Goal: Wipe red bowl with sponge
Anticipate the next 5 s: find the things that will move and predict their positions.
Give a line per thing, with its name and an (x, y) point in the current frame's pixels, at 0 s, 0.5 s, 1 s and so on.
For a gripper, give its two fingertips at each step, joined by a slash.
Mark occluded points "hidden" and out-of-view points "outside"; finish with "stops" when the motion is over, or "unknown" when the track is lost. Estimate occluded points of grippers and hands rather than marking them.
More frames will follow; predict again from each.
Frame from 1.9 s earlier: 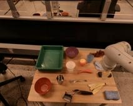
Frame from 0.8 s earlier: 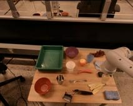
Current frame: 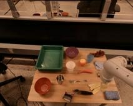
robot's right gripper: (102, 89)/(99, 74) (104, 94)/(100, 79) (105, 98)/(101, 83) (107, 98)/(103, 83) (110, 96)/(107, 80) (112, 97)/(109, 81) (113, 98)/(109, 82) (115, 100)/(111, 83) (116, 101)/(112, 85) (116, 101)/(112, 85) (115, 103)/(111, 87)

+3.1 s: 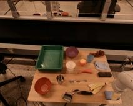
robot's right gripper: (114, 98)/(110, 83) (115, 100)/(111, 84) (116, 101)/(112, 85) (116, 102)/(113, 86) (115, 103)/(111, 87) (115, 105)/(111, 88) (115, 105)/(111, 89) stops

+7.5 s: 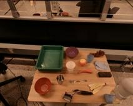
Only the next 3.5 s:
blue sponge: (112, 98) (112, 98) (113, 98) (112, 97) (111, 97) (110, 96) (108, 96) (107, 96)
robot's right gripper: (113, 97)/(113, 96) (114, 97)/(114, 96) (114, 96)/(114, 95) (115, 96)/(114, 95) (114, 95)/(114, 94) (112, 94)/(111, 93) (110, 94)/(110, 92) (108, 94)/(107, 92)

